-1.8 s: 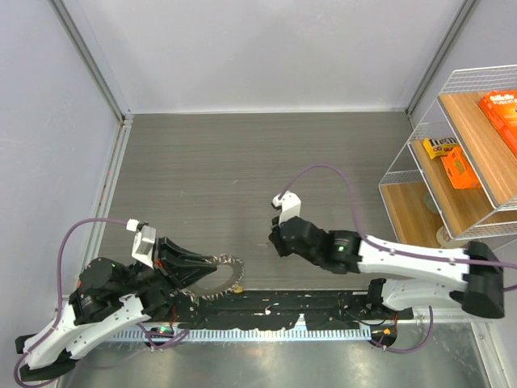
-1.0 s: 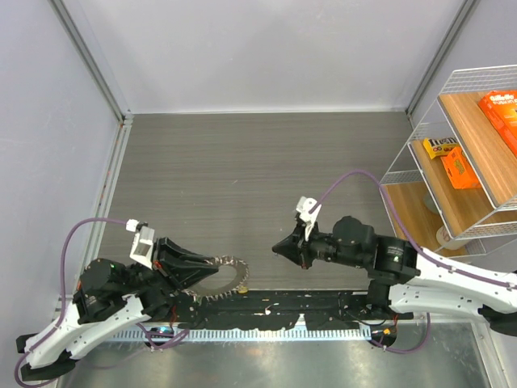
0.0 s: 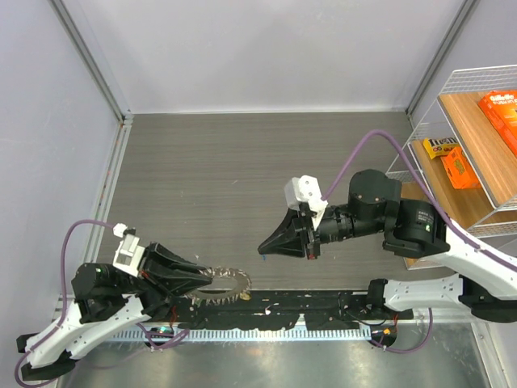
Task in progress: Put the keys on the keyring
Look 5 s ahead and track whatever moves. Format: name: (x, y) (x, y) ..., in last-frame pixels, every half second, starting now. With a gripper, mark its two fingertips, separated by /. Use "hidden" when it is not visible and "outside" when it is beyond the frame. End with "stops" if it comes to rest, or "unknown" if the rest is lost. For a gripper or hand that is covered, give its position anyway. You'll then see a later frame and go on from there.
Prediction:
metal disc with keyrings: (219, 285) (224, 290) (228, 293) stops
key with blue tag: (264, 257) (244, 259) (229, 264) (226, 274) (222, 276) (221, 277) hidden hidden hidden hidden hidden
robot's left gripper: (213, 271)/(212, 275) (223, 276)/(221, 281) (226, 281)/(224, 285) stops
robot's right gripper: (259, 249)/(259, 248) (229, 241)/(228, 241) (224, 257)/(224, 257) (221, 271)/(221, 271) (217, 273)/(217, 273) (218, 276)/(218, 276) (224, 279)/(224, 279) (224, 279)/(223, 279) (219, 275)/(219, 275) stops

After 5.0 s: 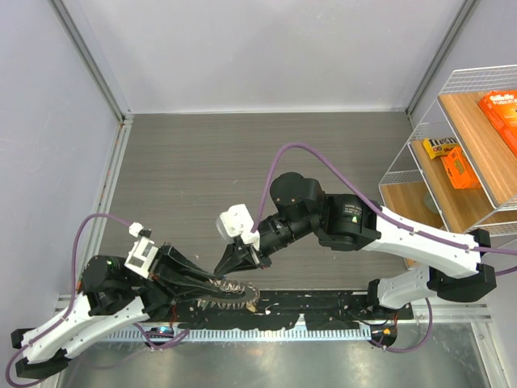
metal disc with keyrings: (227, 294) (227, 295) (227, 295) (228, 294) (228, 294) (229, 295) (230, 295) (239, 298) (248, 300) (240, 295) (244, 296)
key with blue tag: hidden (216, 272) hidden hidden hidden (215, 272) (217, 275) (226, 285) (235, 295) (233, 293) (230, 287)
robot's left gripper: (223, 281)/(221, 286) (223, 281)/(222, 286) (223, 281)/(222, 286) (224, 281)/(222, 286) (224, 281)/(222, 286) (224, 281)/(223, 286) (224, 280)/(222, 285) (221, 275)/(220, 279) (221, 263)/(217, 278) (225, 260)/(220, 276) (224, 260)/(219, 279)
robot's right gripper: (216, 274)/(215, 273) (215, 280)/(215, 279) (214, 278)/(214, 278) (211, 276)/(210, 275) (211, 277)/(211, 277) (213, 282)/(213, 281) (218, 287)/(218, 286) (220, 281)/(220, 280) (231, 284)/(231, 284) (233, 284)/(232, 284) (229, 274)/(229, 274)

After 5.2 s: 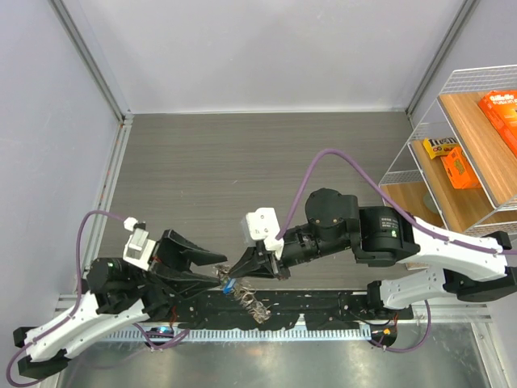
metal disc with keyrings: (243, 294) (244, 294) (246, 294) (246, 292) (243, 287) (240, 282) (236, 280) (231, 280) (227, 280) stops
robot's left gripper: (226, 257)/(221, 278) (234, 255)/(228, 279) (237, 278)/(237, 279) (234, 266)/(233, 268) (229, 263)/(228, 265) (228, 261)/(227, 263) (227, 258)/(226, 260) (224, 258)/(223, 260) (223, 263)/(223, 265) stops
robot's right gripper: (230, 274)/(230, 274) (229, 276)/(229, 276) (230, 275)/(230, 274) (226, 272)/(226, 271) (226, 270)/(226, 269) (226, 271)/(225, 268) (232, 280)/(230, 266) (239, 271)/(235, 248) (237, 277)/(229, 255) (230, 283)/(223, 266) (228, 280)/(221, 267)

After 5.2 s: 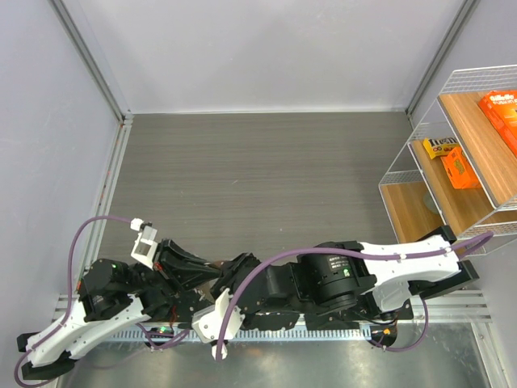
metal disc with keyrings: (224, 281) (225, 285) (227, 287) (227, 288) (227, 292) (229, 300) (245, 310) (249, 297) (237, 297) (245, 286) (235, 285)
key with blue tag: hidden hidden hidden hidden hidden hidden (244, 300) (239, 293) (236, 287) (232, 281) (228, 278)
robot's left gripper: (222, 267)/(221, 269) (222, 271)/(221, 273) (221, 272)/(221, 274) (223, 274)/(223, 276) (223, 280)/(222, 282) (218, 287)/(218, 289) (222, 279)/(211, 309) (212, 254)/(204, 295) (216, 246)/(209, 283) (228, 251)/(222, 279) (230, 261)/(226, 276)
robot's right gripper: (229, 279)/(222, 267) (233, 274)/(227, 262) (231, 274)/(226, 265) (230, 274)/(227, 269) (228, 277)/(228, 276) (225, 289)/(224, 288) (244, 292)/(244, 291) (241, 289)/(241, 288) (236, 279)/(236, 279) (234, 276)/(234, 275) (231, 272)/(231, 271)

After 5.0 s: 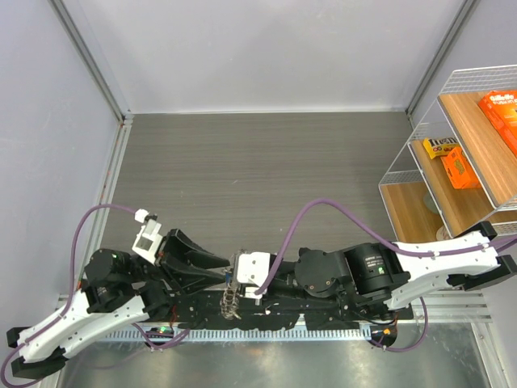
metal disc with keyrings: (233, 285) (235, 285) (237, 285) (237, 281) (236, 278) (237, 281) (235, 288) (230, 291) stops
key with blue tag: (228, 278) (226, 283) (227, 284) (229, 272) (229, 262) (230, 269) (227, 278) (223, 283) stops
robot's left gripper: (230, 262)/(227, 275) (226, 270)/(225, 273) (225, 272)/(225, 272) (224, 271)/(224, 272) (225, 274)/(225, 274) (221, 268)/(218, 279) (227, 261)/(221, 282) (225, 261)/(219, 283) (225, 265)/(219, 281) (223, 271)/(221, 278) (222, 274)/(222, 274)
robot's right gripper: (230, 272)/(230, 271) (229, 272)/(229, 271) (229, 272)/(229, 271) (230, 269)/(230, 269) (234, 257)/(234, 256) (235, 261)/(235, 261) (234, 271)/(234, 270) (225, 277)/(225, 276) (222, 278)/(222, 277) (220, 276)/(220, 275) (221, 273)/(221, 272)

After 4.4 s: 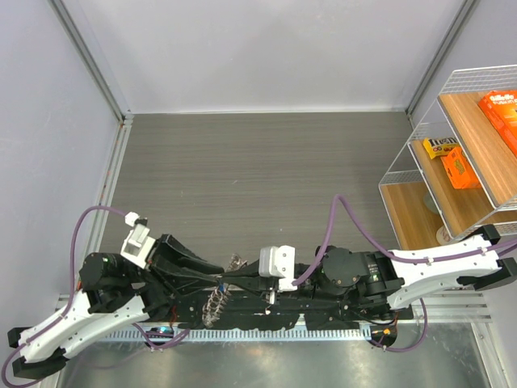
metal disc with keyrings: (223, 291) (226, 290) (230, 290) (232, 294) (235, 298) (236, 301) (234, 307) (232, 311) (230, 315) (227, 306) (234, 305)
key with blue tag: (221, 286) (222, 285) (224, 284) (225, 286) (229, 292) (229, 297) (227, 300) (224, 301) (222, 303) (223, 300) (226, 298)
robot's left gripper: (224, 270)/(221, 278) (222, 274)/(222, 274) (228, 273)/(228, 273) (228, 277)/(228, 277) (237, 283)/(237, 283) (236, 289)/(236, 289) (232, 291)/(232, 291) (229, 293)/(229, 293) (228, 294)/(228, 294) (228, 290)/(227, 292) (226, 276)/(224, 284)
robot's right gripper: (220, 276)/(220, 275) (221, 273)/(221, 273) (228, 276)/(229, 266) (250, 274)/(252, 257) (256, 303)/(255, 287) (251, 293)/(250, 279) (238, 303)/(237, 291) (230, 300)/(229, 289) (228, 295)/(228, 294) (228, 295)/(228, 294) (232, 298)/(232, 297)

